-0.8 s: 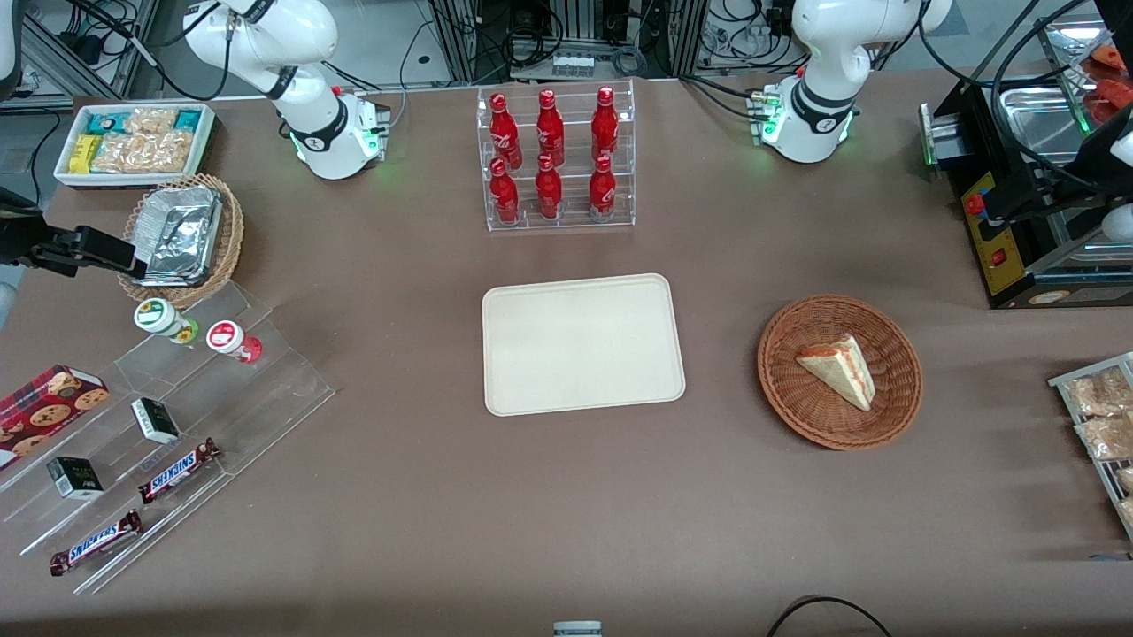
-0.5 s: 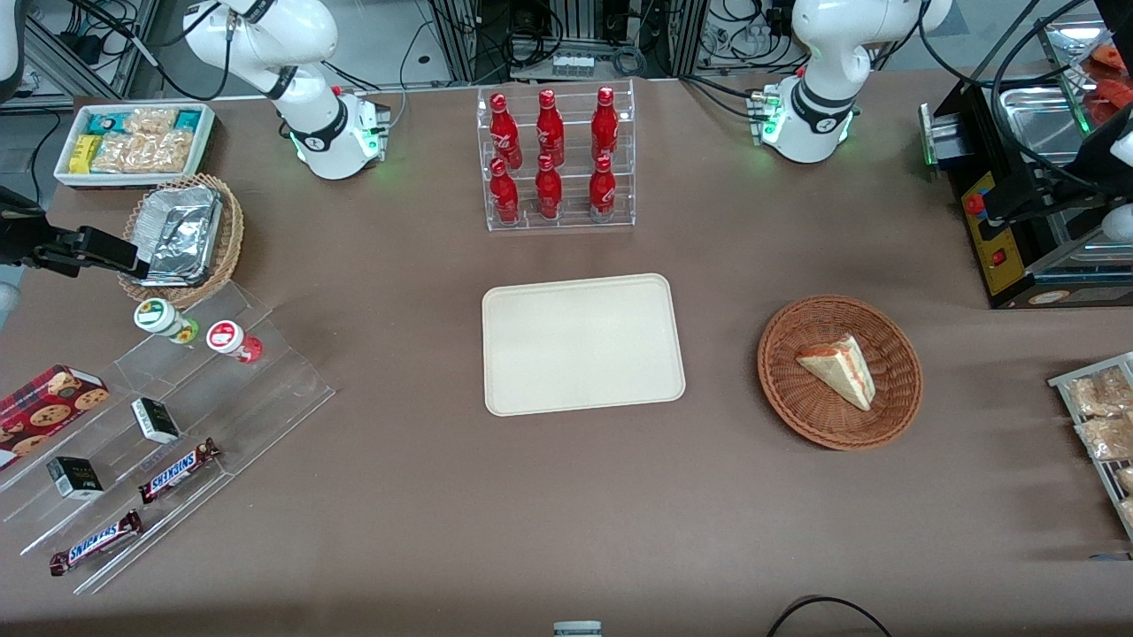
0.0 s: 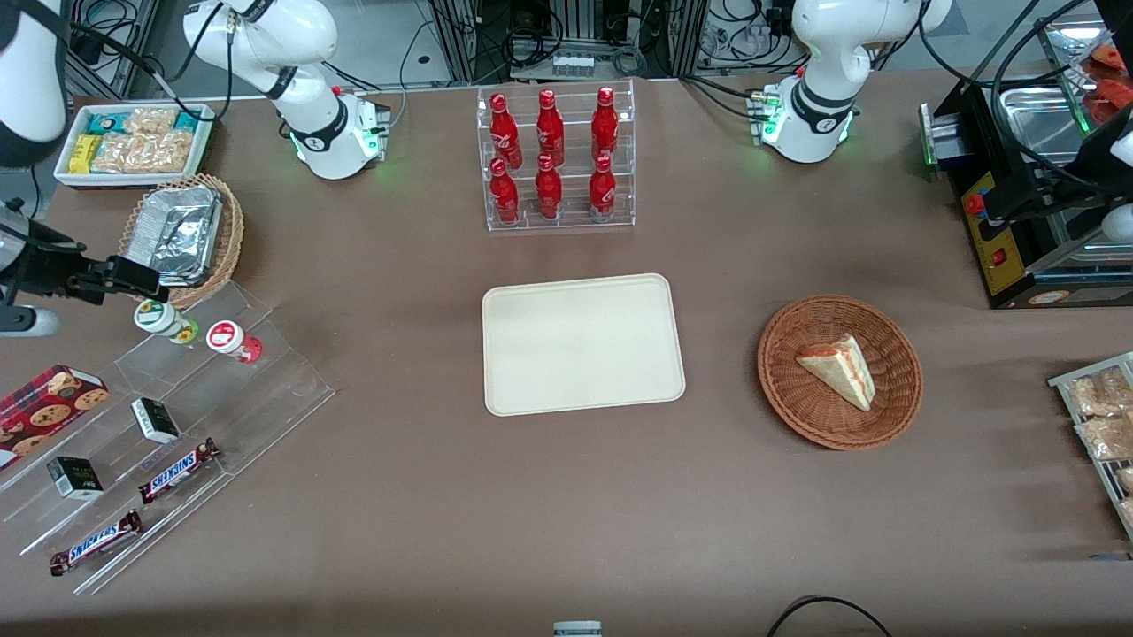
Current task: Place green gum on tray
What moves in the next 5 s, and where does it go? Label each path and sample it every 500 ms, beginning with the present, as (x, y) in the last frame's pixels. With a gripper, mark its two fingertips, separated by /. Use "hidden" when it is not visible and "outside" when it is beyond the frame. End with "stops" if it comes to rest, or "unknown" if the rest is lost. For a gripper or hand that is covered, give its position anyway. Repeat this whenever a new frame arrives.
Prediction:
green gum bottle with white lid: (166, 322) (166, 322) (166, 322) (166, 322) (166, 322) (166, 322) (166, 322) (229, 319) (314, 314) hidden hidden
gripper: (104, 298)/(163, 296) (107, 322)/(163, 305) (115, 334)/(167, 307) (120, 330)/(170, 304) (126, 330)/(176, 304) (136, 329)/(176, 308) (145, 329)/(175, 313) (142, 322)/(176, 304) (239, 312)/(276, 299) (399, 311)/(436, 308) (506, 336)/(539, 339)

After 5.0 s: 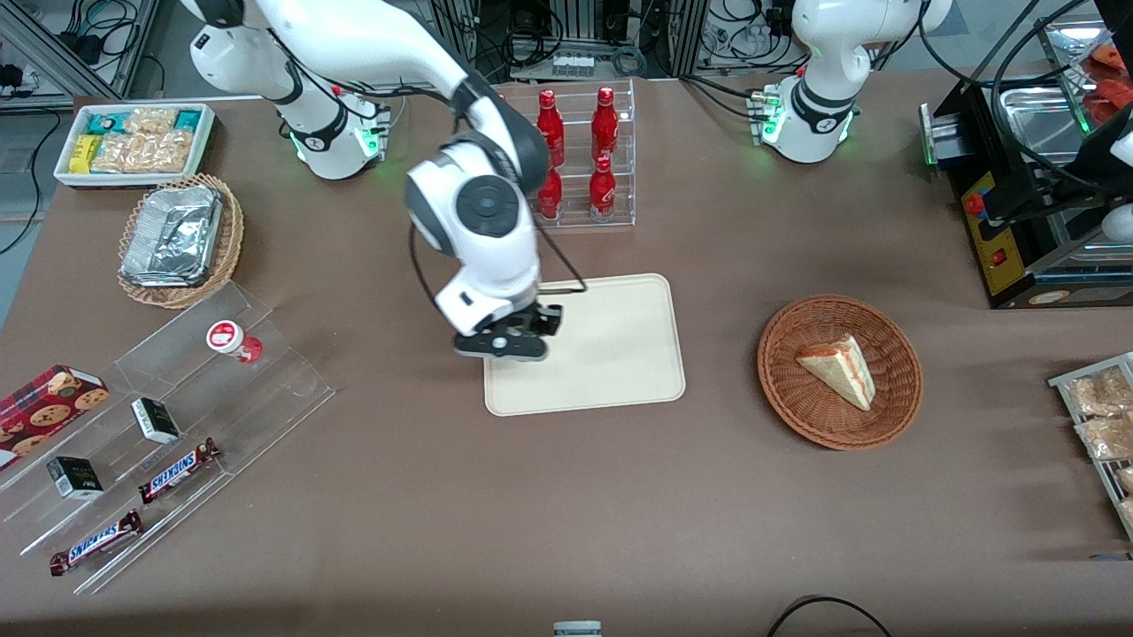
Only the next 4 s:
gripper: (506, 336)/(539, 339) (554, 335)/(584, 337) (568, 332)/(598, 332) (568, 332)/(597, 332) (553, 337)/(601, 339) (475, 343)/(529, 346) (321, 308)/(382, 311) (184, 295)/(246, 295) (101, 275)/(166, 275)

